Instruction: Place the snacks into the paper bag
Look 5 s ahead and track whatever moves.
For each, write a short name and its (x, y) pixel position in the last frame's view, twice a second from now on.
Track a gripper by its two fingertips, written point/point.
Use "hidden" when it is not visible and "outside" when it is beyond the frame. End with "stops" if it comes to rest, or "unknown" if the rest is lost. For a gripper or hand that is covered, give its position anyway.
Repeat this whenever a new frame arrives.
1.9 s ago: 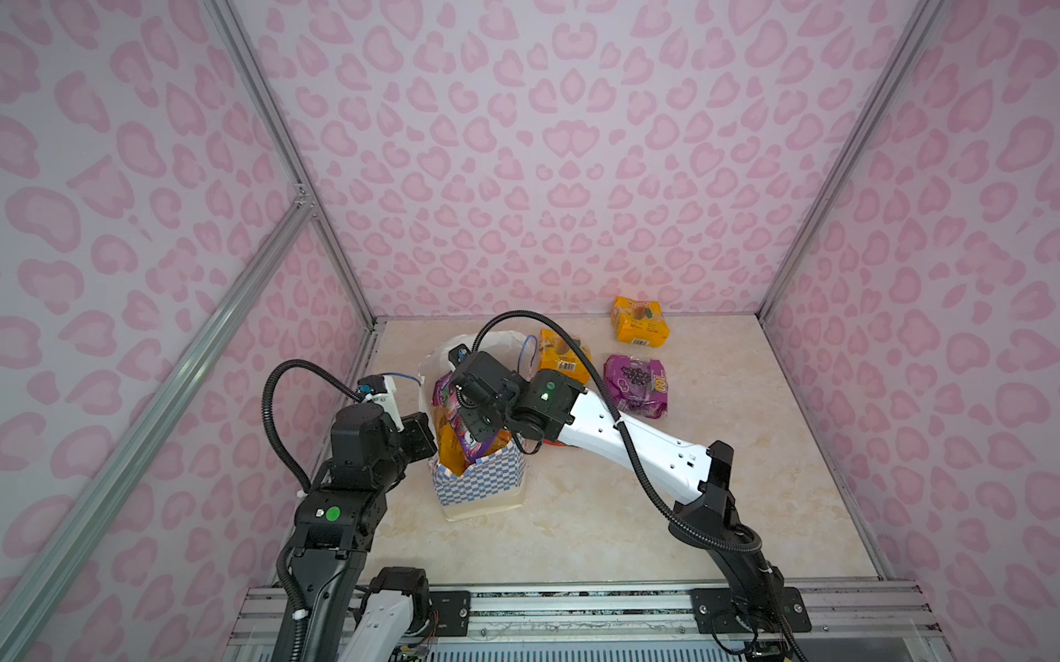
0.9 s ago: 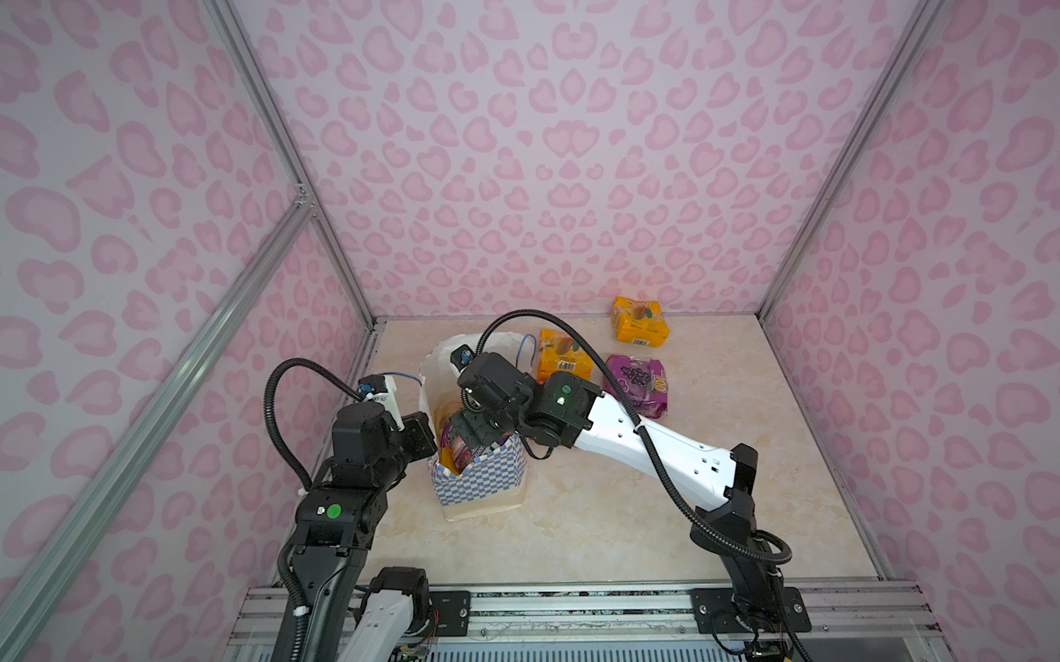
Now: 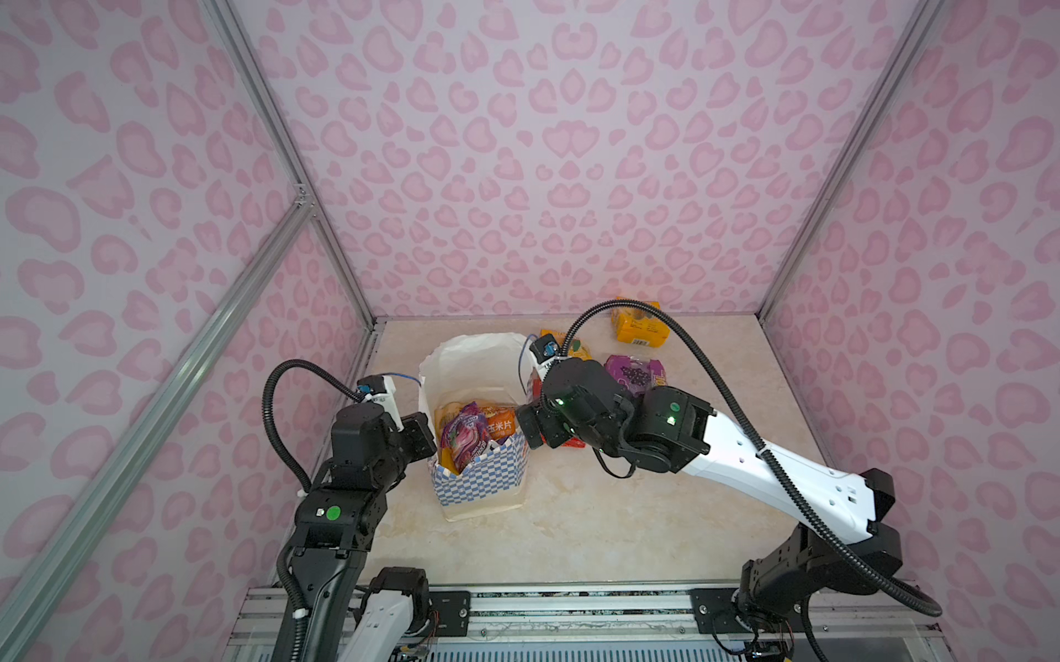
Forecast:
yellow snack packet: (639, 321) (639, 321) (639, 321) (639, 321) (639, 321) (638, 321) (633, 327) (635, 351) (638, 310) (568, 294) (495, 327)
purple grape snack packet: (636, 386) (636, 386) (636, 386) (636, 386) (636, 386) (636, 386) (636, 386) (631, 410) (629, 420) stops
robot's right gripper: (518, 411)/(564, 382) (572, 396)/(622, 377) (630, 358)/(675, 360) (661, 319)/(694, 333) (655, 305)/(677, 324) (640, 319)/(659, 336) (644, 329)/(644, 329) (651, 360)/(653, 361) (649, 309)/(650, 310) (588, 298)/(590, 297) (500, 340)/(502, 338)

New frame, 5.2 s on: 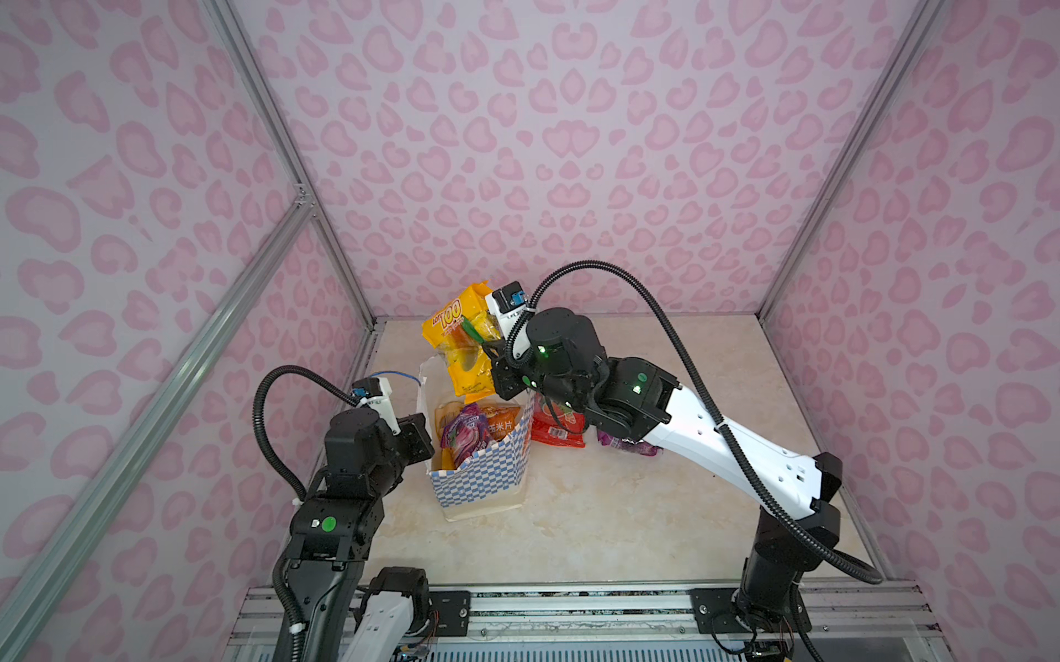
blue checkered paper bag: (479, 424) (479, 424) (479, 424) (479, 424) (479, 424) (479, 424) (479, 424) (476, 423) (471, 421) (472, 416) (485, 403)
yellow snack packet: (465, 341) (472, 370) (470, 397) (463, 419) (461, 435) (462, 437) (462, 437) (460, 439) (456, 443) (459, 441) (471, 425)
robot's left gripper: (422, 417)/(423, 416) (422, 417)/(424, 416) (423, 417)/(425, 416) (423, 417)/(425, 416) (423, 417)/(425, 416) (424, 417)/(425, 416) (424, 417)/(426, 416) (424, 417)/(426, 416) (424, 417)/(426, 416) (417, 404)/(418, 403) (410, 384)/(411, 384)
robot's right gripper: (485, 345)/(487, 344) (485, 371)/(487, 369) (484, 393)/(486, 392) (469, 412)/(471, 410) (450, 400)/(495, 372) (480, 366)/(531, 338) (493, 358)/(533, 344) (486, 355)/(500, 351) (482, 356)/(484, 355) (494, 340)/(496, 339) (513, 309)/(515, 309)

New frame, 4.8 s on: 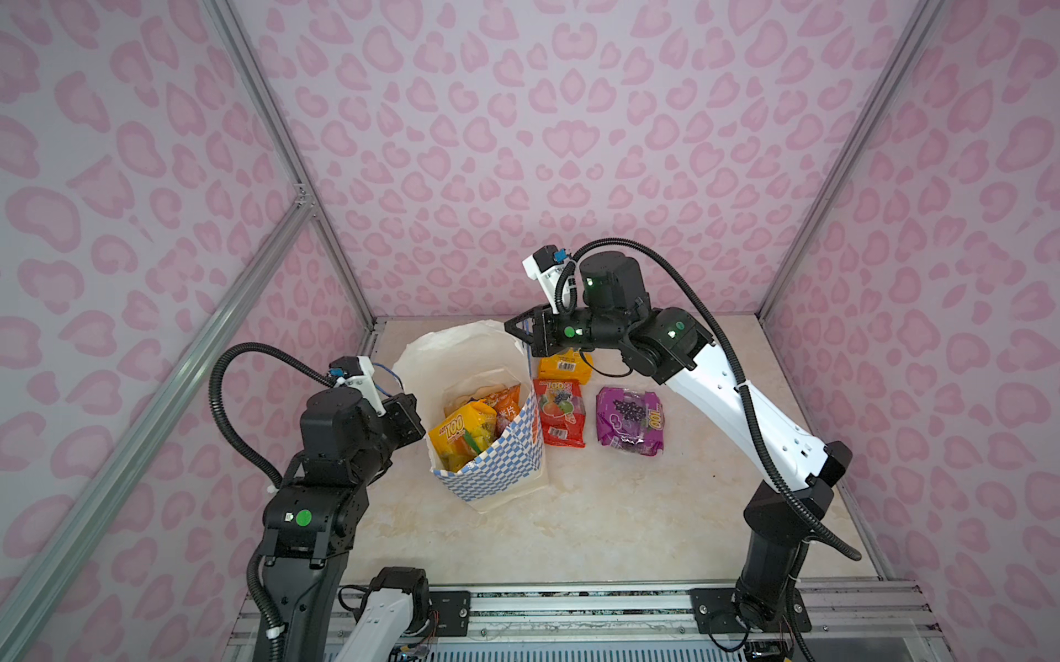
blue checkered paper bag: (475, 410) (500, 392) (634, 362) (730, 390) (720, 409) (701, 405) stops
yellow snack packet: (462, 435) (484, 409) (611, 378) (709, 402) (699, 410) (677, 408) stops
purple grape snack packet: (629, 420) (629, 420) (629, 420) (629, 420) (622, 419) (611, 418) stops
robot's left gripper: (412, 397)/(413, 396) (439, 363)/(439, 363) (579, 328)/(579, 328) (684, 337)/(684, 337) (639, 364)/(640, 364) (628, 351)/(628, 351) (658, 355)/(658, 355) (663, 358)/(663, 358) (660, 357)/(661, 358) (636, 345)/(683, 351) (547, 362)/(591, 372)
robot's right gripper: (504, 326)/(506, 326) (560, 284)/(561, 283) (711, 256)/(713, 257) (829, 295)/(831, 296) (773, 319)/(774, 320) (748, 314)/(749, 315) (793, 328)/(838, 359) (766, 377)/(813, 410) (780, 410)/(791, 419) (782, 406)/(783, 407) (768, 398)/(769, 399)

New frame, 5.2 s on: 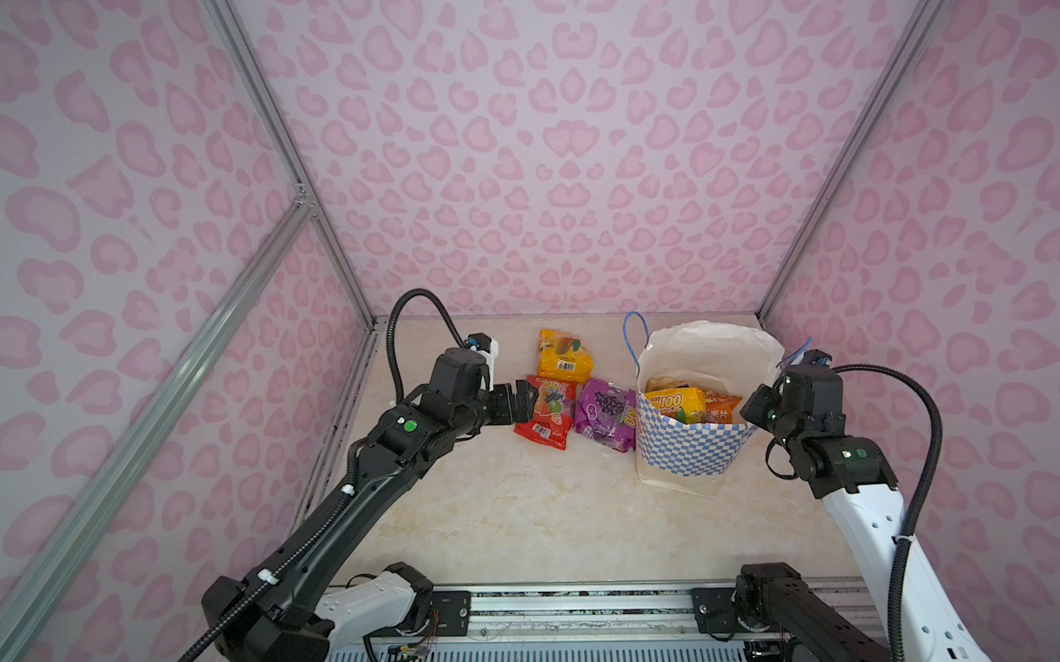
red snack packet: (548, 412) (548, 412) (548, 412) (555, 405) (553, 407) (537, 402) (513, 387) (507, 376) (585, 348) (706, 341) (724, 377)
robot's left gripper: (496, 395)/(538, 393) (502, 423)/(538, 415) (520, 422)/(552, 413) (535, 416)/(555, 409) (544, 412)/(547, 411) (528, 403)/(532, 402) (503, 394)/(507, 393) (493, 386)/(497, 386) (574, 357)/(577, 358) (690, 347)/(694, 349) (712, 375)/(715, 377)

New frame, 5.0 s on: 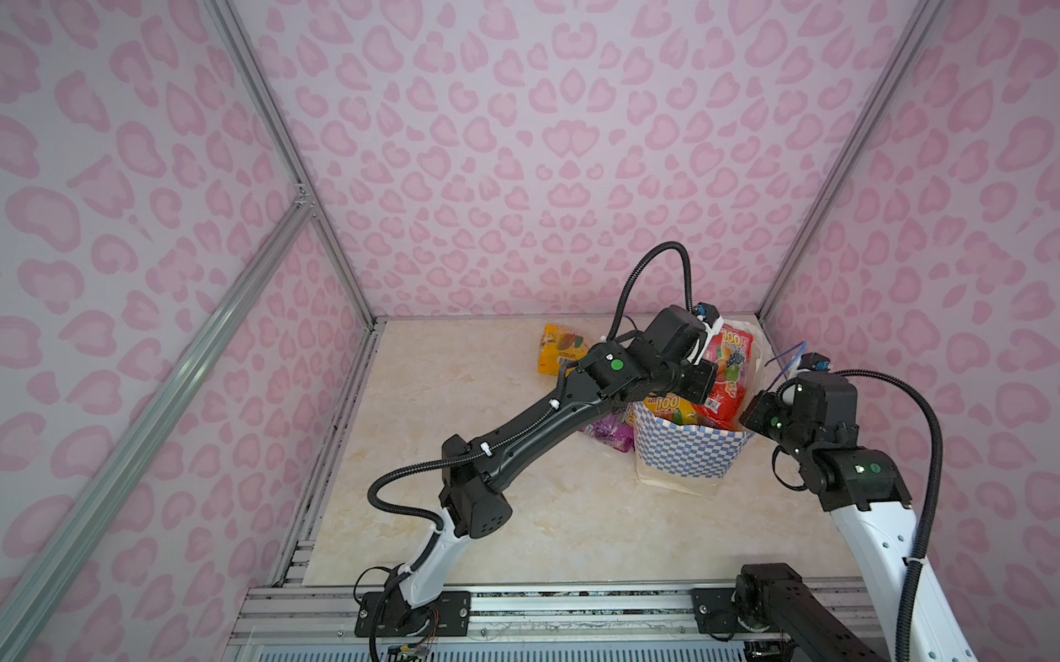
red snack packet: (724, 377) (727, 398) (722, 408) (722, 410) (720, 409) stops
robot's left gripper: (712, 375)/(715, 376) (719, 399)/(723, 401) (716, 387)/(744, 401) (711, 397)/(743, 414) (712, 380)/(744, 401) (684, 308)/(734, 344) (638, 309)/(686, 335) (565, 322)/(615, 340) (537, 382)/(579, 392) (567, 409)/(604, 418) (576, 411)/(610, 415)

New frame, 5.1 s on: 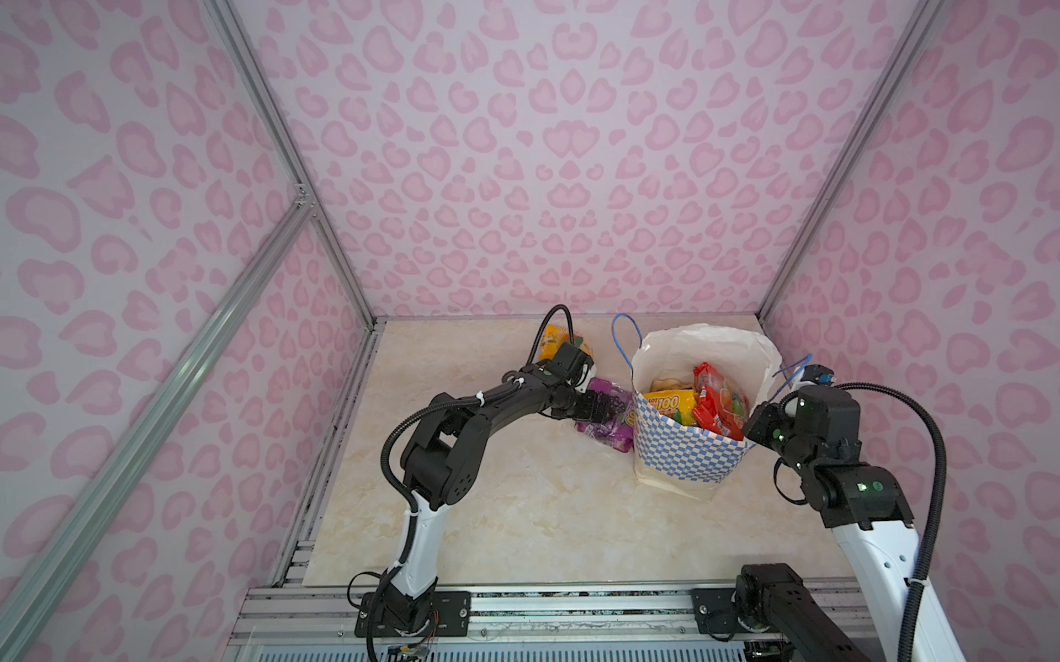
purple grape snack packet: (608, 415) (611, 414) (614, 409) (597, 404) (573, 393) (540, 386) (547, 367) (607, 374) (666, 380) (715, 389) (722, 401)
robot's left gripper: (579, 413)/(612, 417) (591, 417)/(617, 417) (605, 408)/(613, 408) (588, 398)/(596, 398) (559, 395)/(566, 395) (521, 391)/(529, 391) (531, 361)/(539, 362) (625, 343)/(633, 349) (691, 342)/(698, 348) (697, 382)/(703, 388) (704, 396)/(711, 402)

